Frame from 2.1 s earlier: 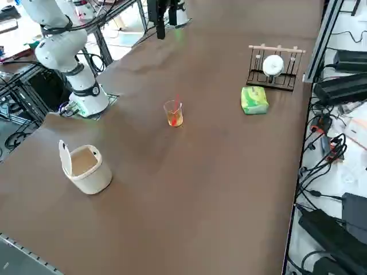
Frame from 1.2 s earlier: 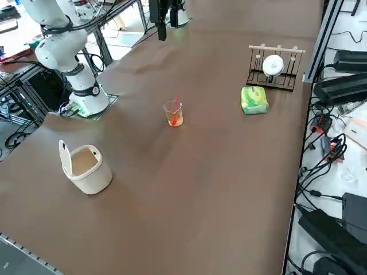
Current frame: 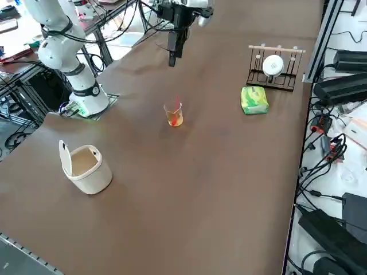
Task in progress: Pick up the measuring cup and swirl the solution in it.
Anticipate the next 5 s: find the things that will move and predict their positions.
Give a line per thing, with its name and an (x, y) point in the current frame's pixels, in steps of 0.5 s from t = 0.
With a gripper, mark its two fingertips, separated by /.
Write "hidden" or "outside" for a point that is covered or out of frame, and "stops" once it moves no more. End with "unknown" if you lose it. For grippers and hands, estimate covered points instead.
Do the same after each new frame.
gripper: (171, 66)/(178, 58) (171, 74)/(179, 70) (169, 82)/(178, 79) (173, 81)/(181, 80) (173, 84)/(181, 82) (175, 89)/(184, 86) (175, 94)/(182, 91) (174, 97)/(180, 94) (175, 98)/(180, 96) stops

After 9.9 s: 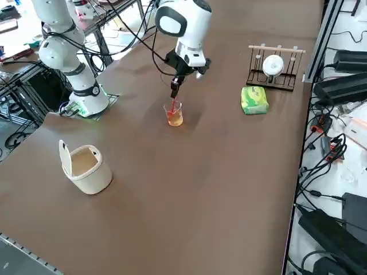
gripper: (174, 96)/(174, 96) (171, 101)/(172, 101) (177, 99)/(177, 99) (180, 95)/(180, 95) (175, 94)/(175, 94) (171, 100)/(171, 100) (176, 99)/(177, 99) (181, 95)/(181, 95) (178, 93)/(179, 93) (175, 94)/(175, 94) (173, 99)/(173, 99)

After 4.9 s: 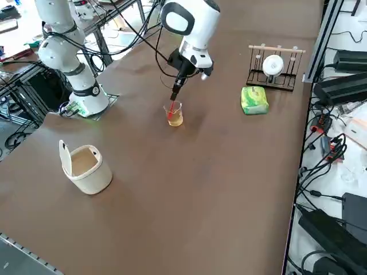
gripper: (173, 98)/(173, 98) (179, 100)/(179, 100) (182, 99)/(182, 99) (178, 98)/(178, 98) (177, 99)/(177, 98) (179, 96)/(179, 96) (176, 98)/(177, 97) (176, 99)/(177, 97) (178, 96)/(183, 92) (187, 86)/(192, 81) (187, 72)/(194, 63)

